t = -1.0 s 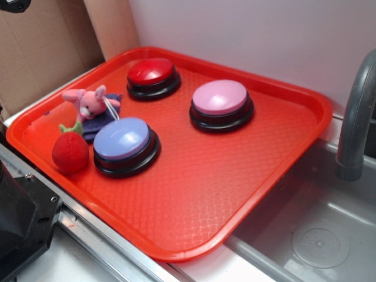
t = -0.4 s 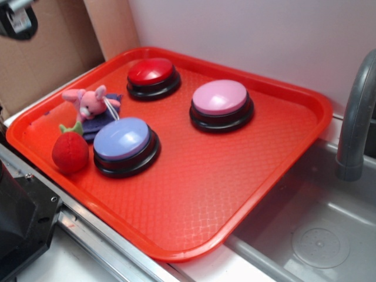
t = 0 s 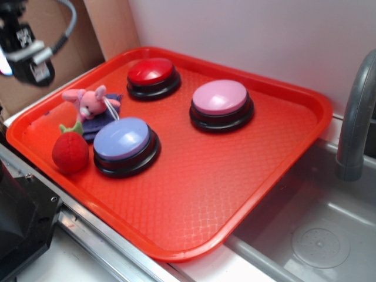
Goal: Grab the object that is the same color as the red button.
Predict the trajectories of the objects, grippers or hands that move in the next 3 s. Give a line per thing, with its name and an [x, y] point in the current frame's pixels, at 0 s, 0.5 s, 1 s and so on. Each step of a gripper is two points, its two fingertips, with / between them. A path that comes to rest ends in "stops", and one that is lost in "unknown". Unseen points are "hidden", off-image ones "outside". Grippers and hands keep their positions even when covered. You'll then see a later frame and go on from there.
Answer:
red plush strawberry: [70, 150] [70, 150] [70, 150] [70, 151] [69, 149] [66, 134] [62, 99]
robot's right gripper: [17, 73]/[45, 80] [36, 120]/[65, 134] [47, 143]/[78, 159] [52, 153]/[85, 167] [59, 158]/[81, 166] [56, 149]/[77, 154] [57, 69]/[79, 68]

